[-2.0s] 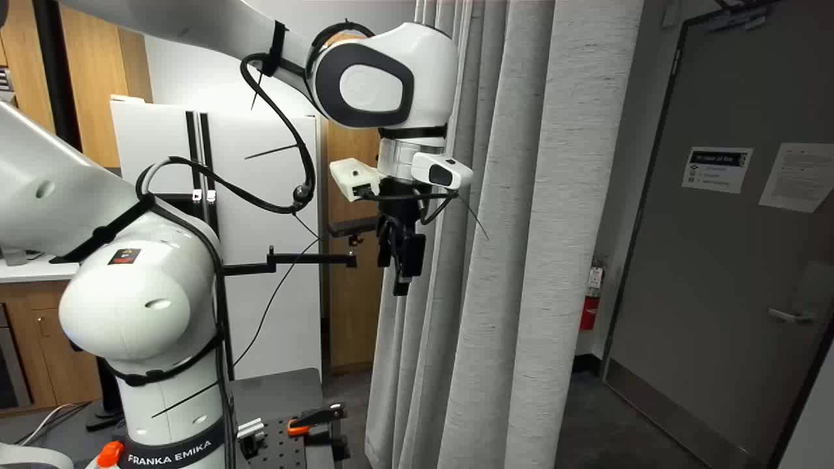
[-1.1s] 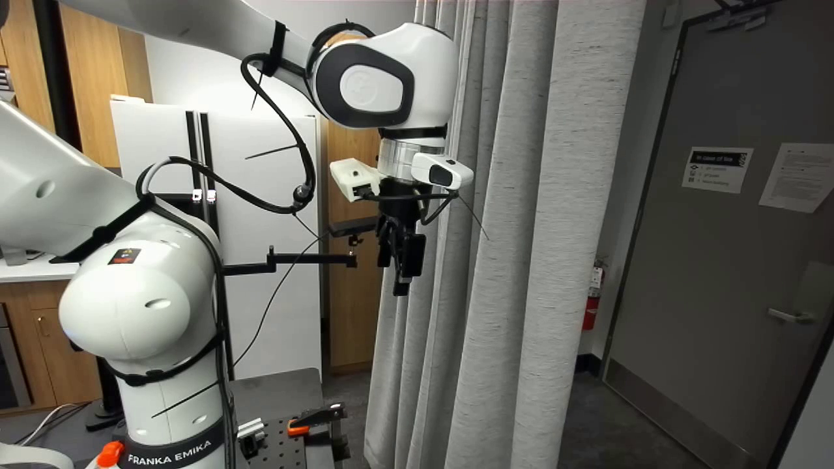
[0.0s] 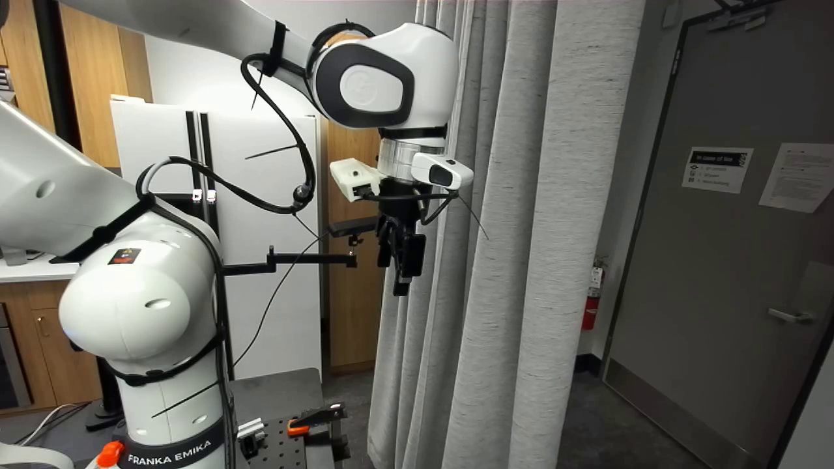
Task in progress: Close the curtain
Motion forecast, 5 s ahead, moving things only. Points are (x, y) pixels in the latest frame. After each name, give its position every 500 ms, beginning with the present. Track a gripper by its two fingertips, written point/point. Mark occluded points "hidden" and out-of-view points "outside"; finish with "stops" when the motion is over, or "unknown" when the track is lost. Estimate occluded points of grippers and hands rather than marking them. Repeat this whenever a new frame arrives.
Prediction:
gripper: (399, 294)/(383, 268) (398, 294)/(383, 269) (398, 294)/(383, 269) (399, 290)/(383, 265) (430, 282)/(411, 258) (477, 271)/(454, 249) (514, 263)/(482, 243) (511, 254)/(476, 234) (517, 253)/(481, 235) (574, 255)/(534, 241) (581, 246)/(540, 236)

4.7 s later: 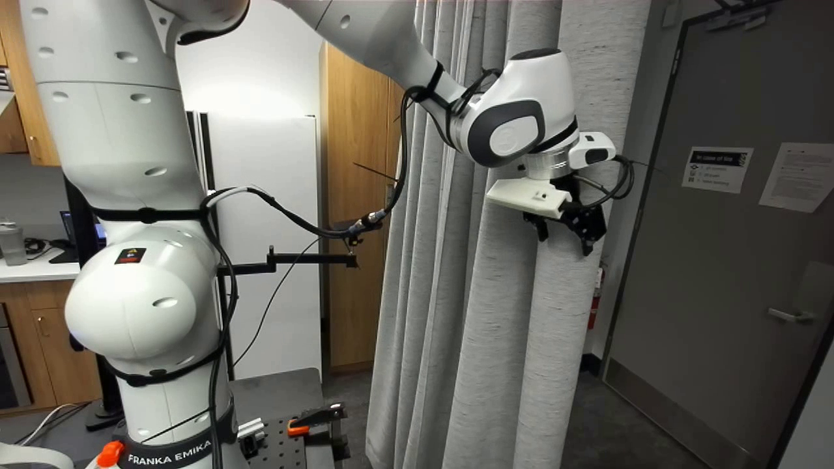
gray fabric curtain: (502, 229) (499, 229) (498, 229) (497, 229) (498, 229) (505, 229) (532, 230) (568, 231) (604, 233) (611, 234) (612, 234)
gripper: (585, 253)/(545, 240) (573, 239)/(533, 231) (569, 232)/(529, 224) (558, 232)/(537, 228) (552, 232)/(551, 232) (582, 237)/(582, 237) (661, 245)/(660, 244) (765, 248)/(764, 247) outside outside outside

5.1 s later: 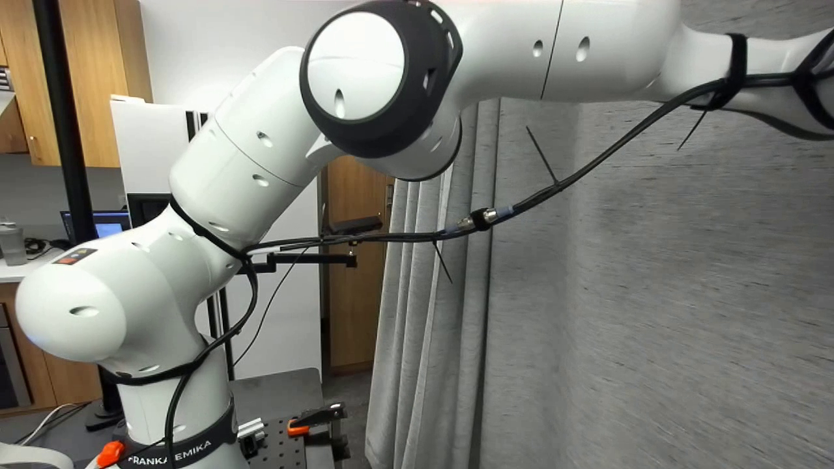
gripper: outside outside outside outside outside outside outside outside outside (804, 266)/(758, 255) (695, 250)/(636, 236)

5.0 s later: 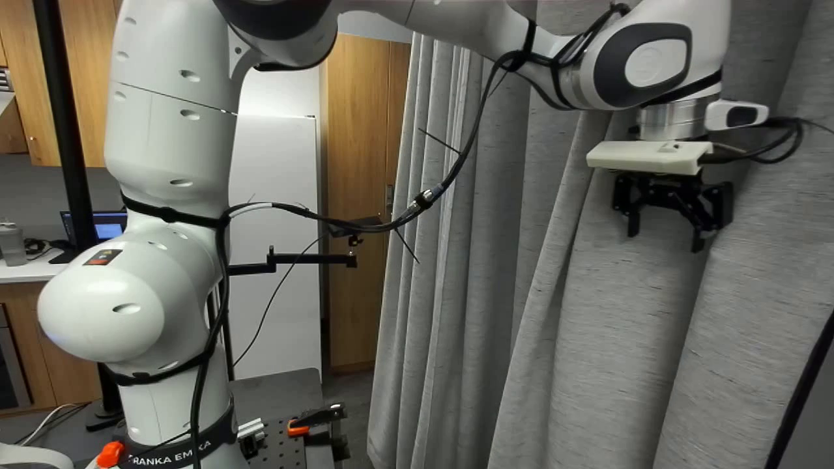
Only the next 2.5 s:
gripper: (695, 250)/(636, 236) (575, 237)/(533, 227) (552, 231)/(514, 223) (548, 237)/(511, 230) (533, 246)/(496, 237) (532, 247)/(495, 238)

